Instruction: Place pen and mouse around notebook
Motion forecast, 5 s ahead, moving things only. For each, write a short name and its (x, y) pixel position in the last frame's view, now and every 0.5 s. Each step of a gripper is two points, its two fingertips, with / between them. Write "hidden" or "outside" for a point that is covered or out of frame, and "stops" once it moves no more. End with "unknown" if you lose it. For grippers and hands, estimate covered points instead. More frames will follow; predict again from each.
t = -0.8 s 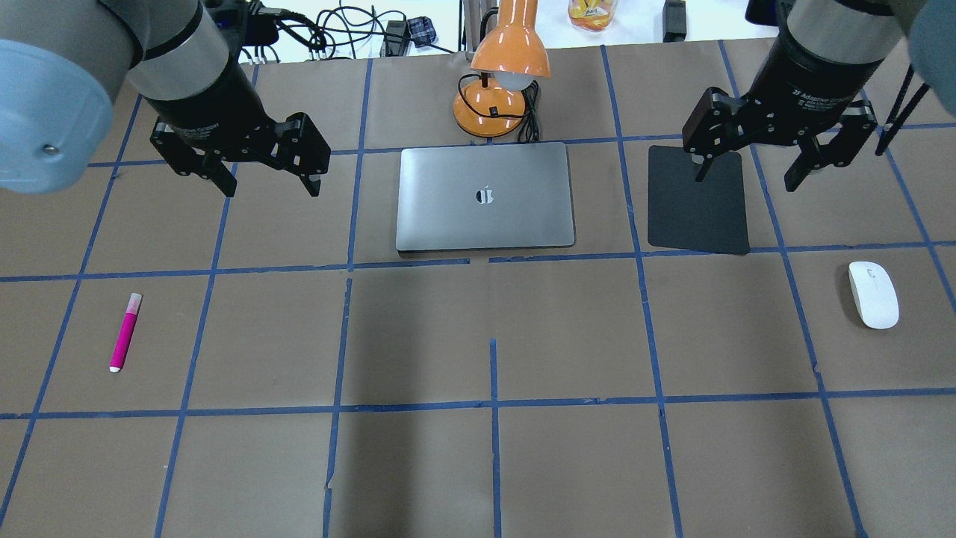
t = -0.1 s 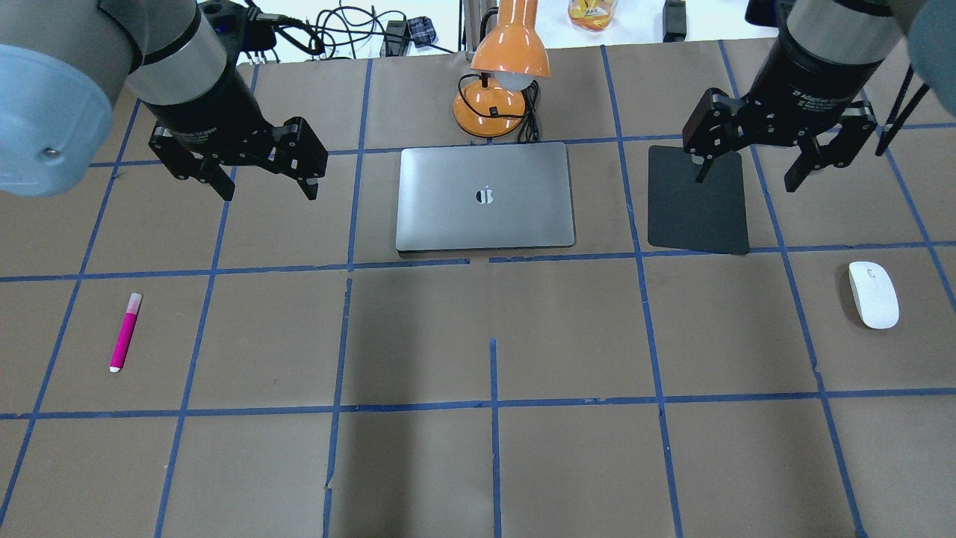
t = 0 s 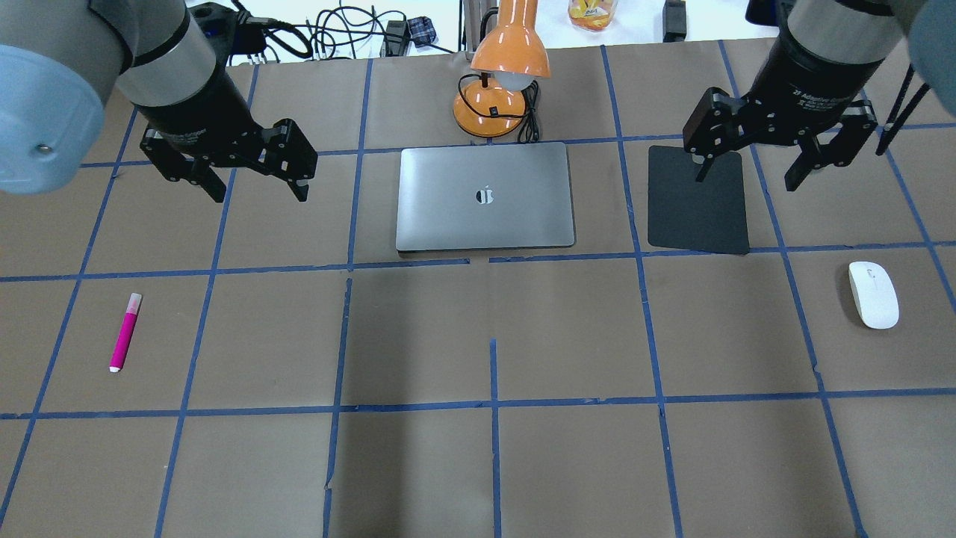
pink marker pen: (126, 332) (126, 332) (126, 332) (126, 332) (126, 332) (126, 332) (126, 332) (144, 331) (206, 323) (284, 314) (403, 322)
robot's left gripper: (227, 196)/(302, 195) (136, 233)/(201, 232) (94, 276)/(149, 280) (97, 306)/(147, 311) (108, 318)/(150, 321) (121, 321)/(140, 322) (125, 321)/(138, 322) (138, 320)/(148, 318) (197, 314)/(207, 309) (297, 309)/(305, 301) (386, 322)/(390, 313)
robot's right gripper: (699, 178)/(782, 186) (700, 178)/(783, 186) (734, 176)/(815, 190) (804, 184)/(883, 203) (858, 201)/(934, 211) (868, 235)/(932, 236) (858, 256)/(917, 256) (854, 270)/(909, 271) (849, 278)/(903, 279) (843, 285)/(896, 286) (842, 286)/(893, 288)

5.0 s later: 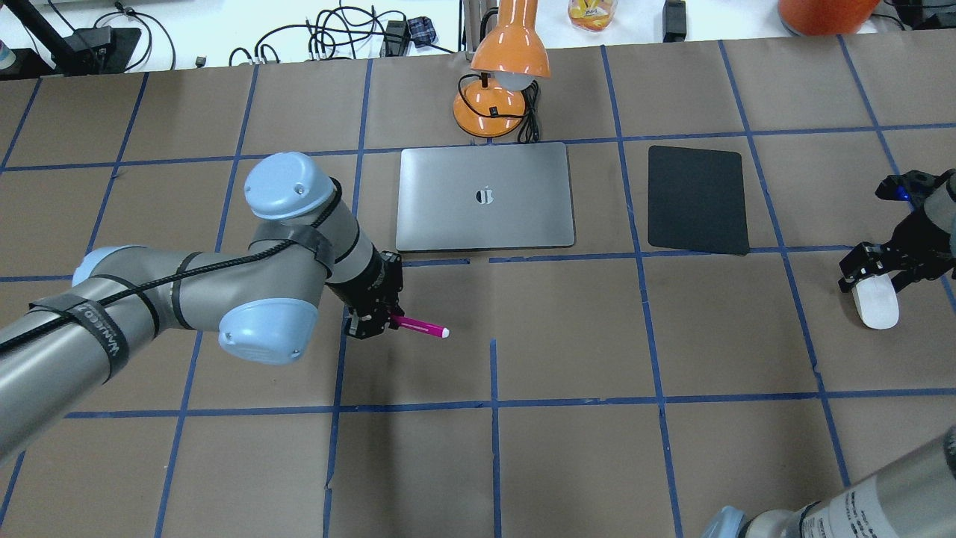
pink marker pen: (409, 323) (468, 304) (484, 302) (491, 302) stops
white computer mouse: (874, 294) (874, 294) (882, 293) (888, 285) (875, 259) (812, 224) (749, 189) (709, 176) (697, 184) stops
robot's left gripper: (389, 323)/(394, 313) (453, 311)/(455, 301) (477, 302)/(479, 293) (461, 300)/(470, 270) (395, 277)/(437, 238) (312, 234)/(378, 215) (268, 193)/(341, 185) (267, 190)/(341, 183) stops
robot's right gripper: (842, 286)/(892, 288) (845, 288)/(887, 289) (851, 290)/(885, 291) (863, 282)/(900, 283) (845, 247)/(883, 247) (777, 198)/(814, 201) (712, 164)/(747, 168) (684, 171)/(717, 176) (679, 176)/(718, 183) (675, 166)/(726, 175) (700, 133)/(762, 144)

